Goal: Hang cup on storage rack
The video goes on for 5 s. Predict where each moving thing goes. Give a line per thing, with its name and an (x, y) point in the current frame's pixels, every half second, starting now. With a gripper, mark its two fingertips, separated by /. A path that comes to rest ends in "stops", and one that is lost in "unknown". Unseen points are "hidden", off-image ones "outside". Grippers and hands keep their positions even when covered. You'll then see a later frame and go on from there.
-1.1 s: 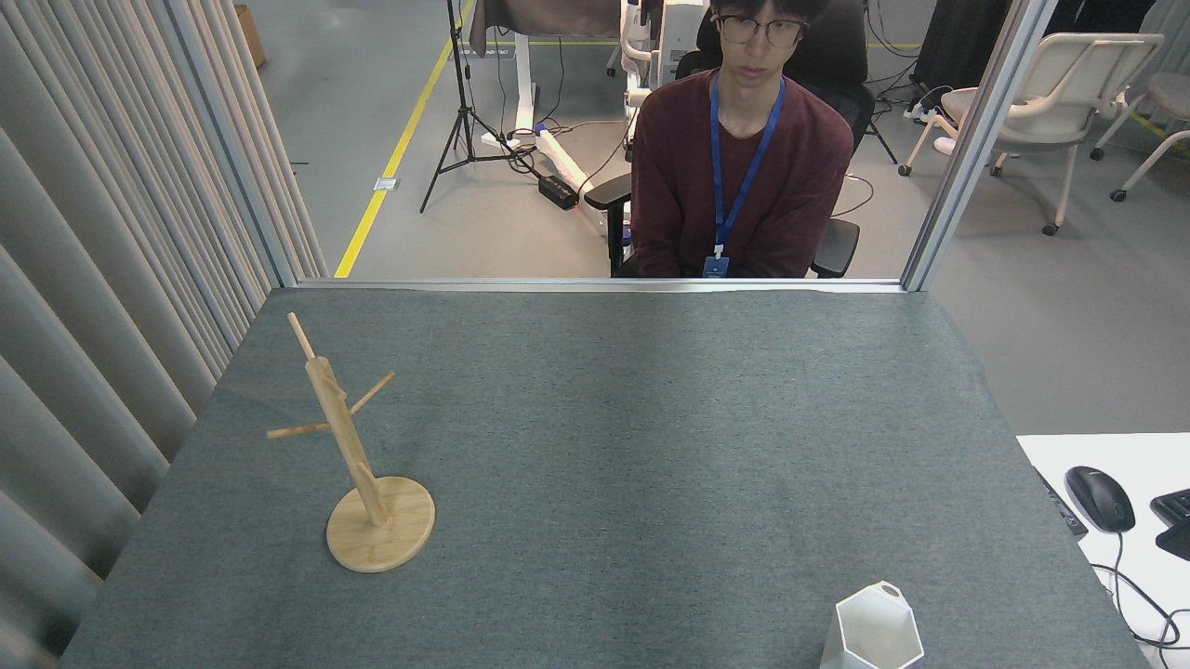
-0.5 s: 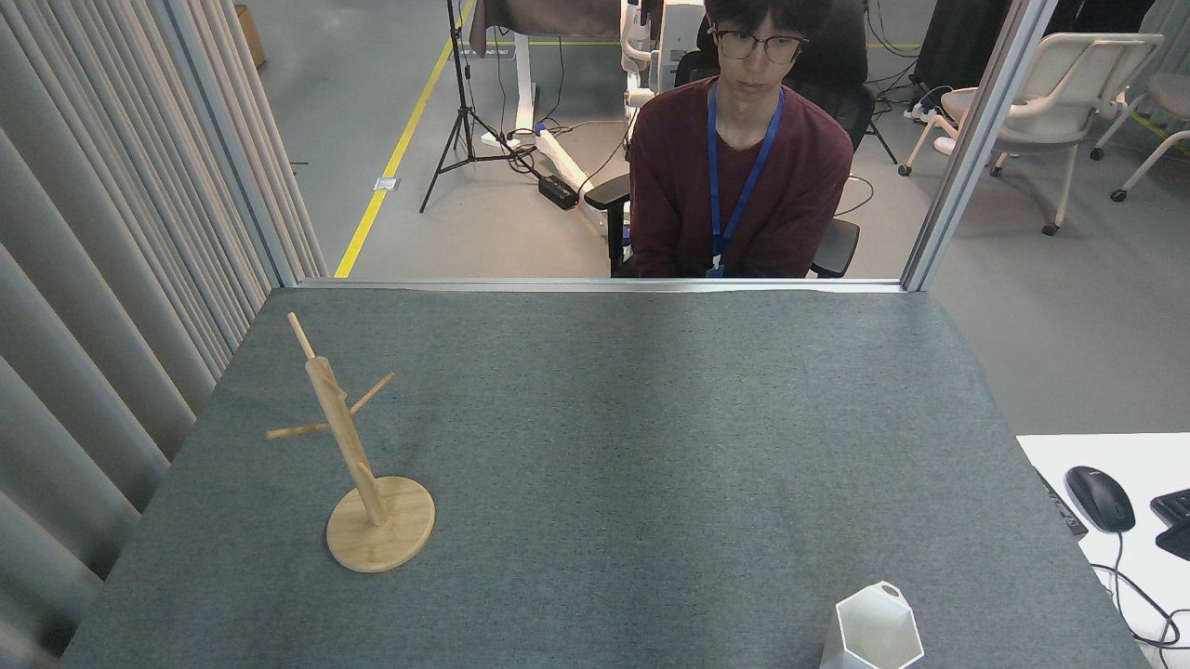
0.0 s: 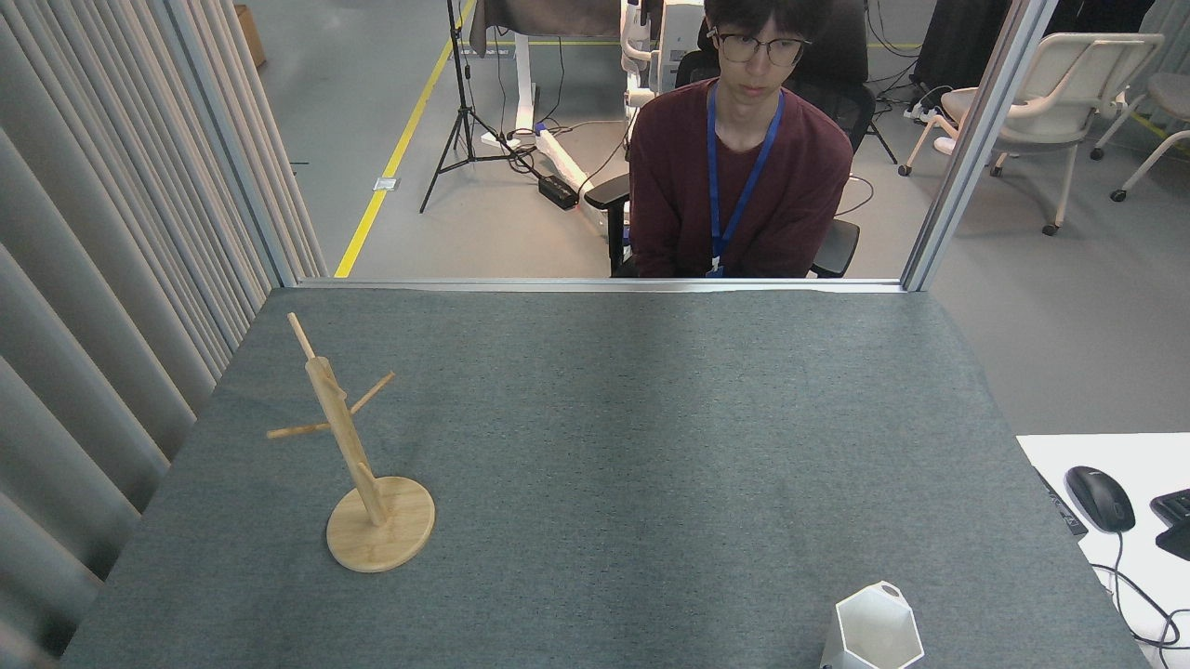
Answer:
white hexagonal cup: (870, 637) (872, 636) (874, 635) (874, 627) (852, 544) (633, 515) (560, 536) (562, 532) (613, 535) (602, 550) (577, 566)
robot's left gripper: outside outside outside outside (207, 626)/(296, 645) (413, 574)/(492, 615) (496, 572)/(572, 625) (522, 572)/(597, 628) (516, 566)/(591, 618) (520, 559)/(596, 611) (524, 558)/(600, 611)
robot's right gripper: (914, 667)/(826, 667) (912, 653)/(825, 651) (923, 656)/(836, 652) (877, 614)/(852, 613) (867, 531)/(840, 532) (620, 492)/(593, 503) (559, 521)/(533, 534) (561, 515)/(534, 528) (624, 510)/(595, 520) (598, 531)/(569, 543) (573, 545)/(544, 559)

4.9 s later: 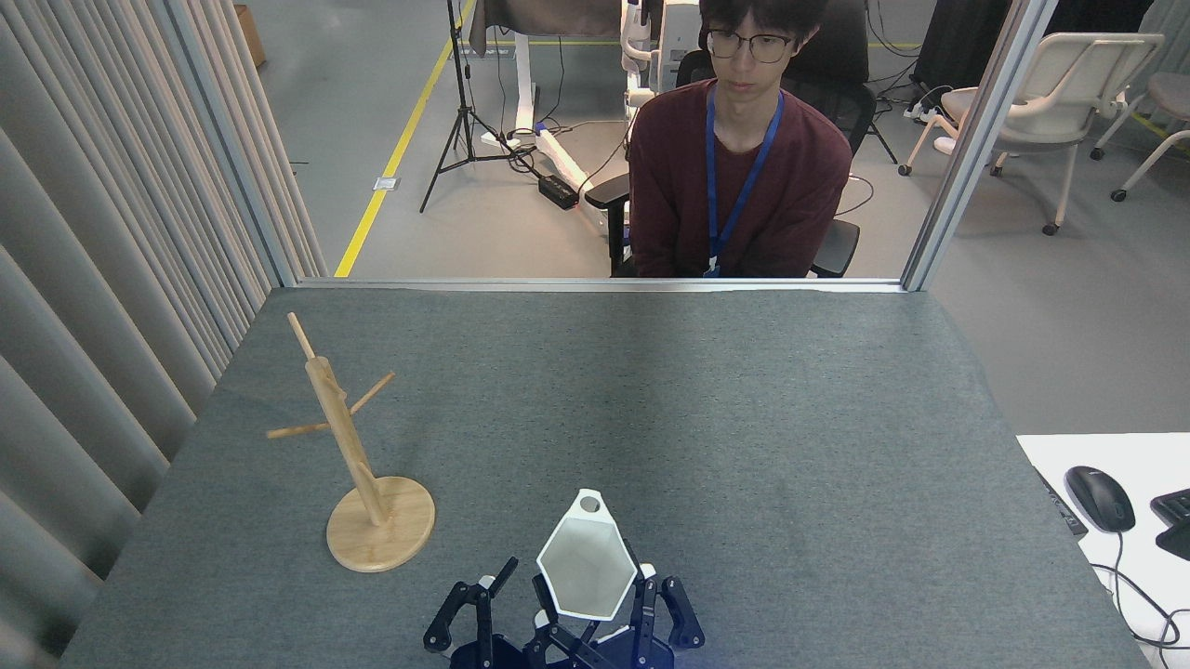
white hexagonal cup: (586, 561) (549, 582) (541, 591) (546, 589) (526, 588) (332, 557) (236, 508) (271, 472) (307, 466) (305, 468) (300, 474)
robot's left gripper: (524, 559)/(599, 612) (523, 554)/(599, 608) (552, 557)/(583, 579) (555, 558)/(579, 575) (541, 558)/(567, 575) (318, 529)/(345, 534) (223, 490)/(251, 492) (256, 452)/(284, 456) (264, 448)/(343, 465) (274, 453)/(357, 475) (224, 508)/(315, 524)
robot's right gripper: (585, 541)/(556, 554) (547, 559)/(518, 575) (538, 572)/(505, 589) (577, 563)/(484, 613) (794, 497)/(710, 491) (856, 617)/(767, 609) (850, 620)/(761, 614) stops

